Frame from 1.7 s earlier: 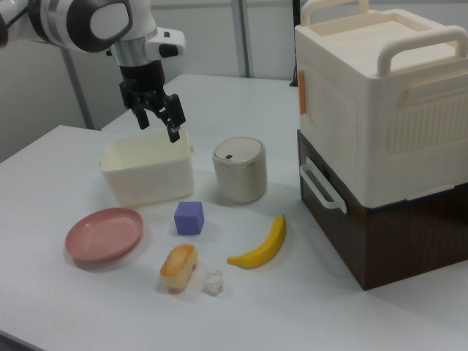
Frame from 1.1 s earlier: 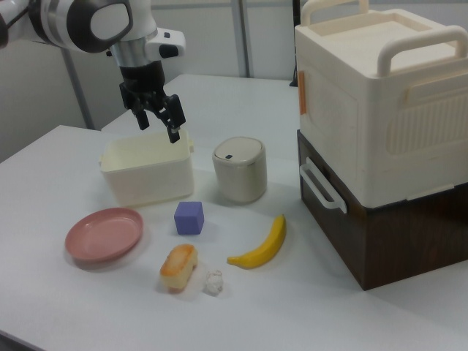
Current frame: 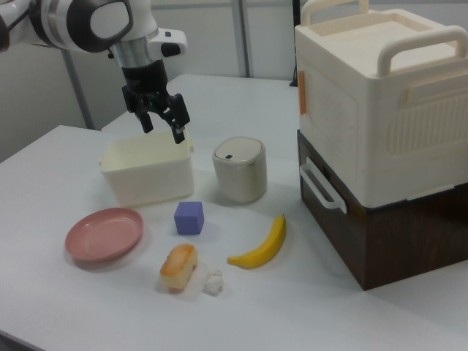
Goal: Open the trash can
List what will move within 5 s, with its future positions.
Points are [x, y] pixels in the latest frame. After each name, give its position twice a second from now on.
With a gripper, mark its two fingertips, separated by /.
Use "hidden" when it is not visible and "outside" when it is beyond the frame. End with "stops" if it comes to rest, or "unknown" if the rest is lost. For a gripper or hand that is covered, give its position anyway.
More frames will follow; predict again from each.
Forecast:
gripper: [180, 141]/[151, 132] [180, 144]/[151, 135] [180, 144]/[150, 135] [182, 153]/[156, 148] [196, 167]/[194, 167] [218, 166]/[217, 166] [226, 157]/[226, 157] [233, 151]/[233, 151] [241, 153]/[241, 153] [238, 157]/[238, 157] [232, 155]/[232, 155]

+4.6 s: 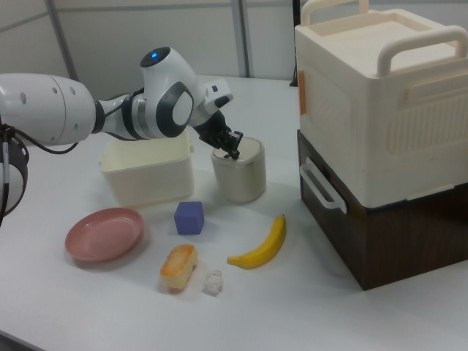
gripper: [237, 156]/[237, 156] [230, 154]/[230, 154] [230, 150]/[230, 150] [231, 151]/[231, 151] [232, 150]/[231, 150] [236, 148]/[232, 146] [236, 129]/[230, 126] [204, 103]/[198, 100] [168, 120]/[155, 117] [169, 127]/[133, 123] [180, 134]/[145, 130]

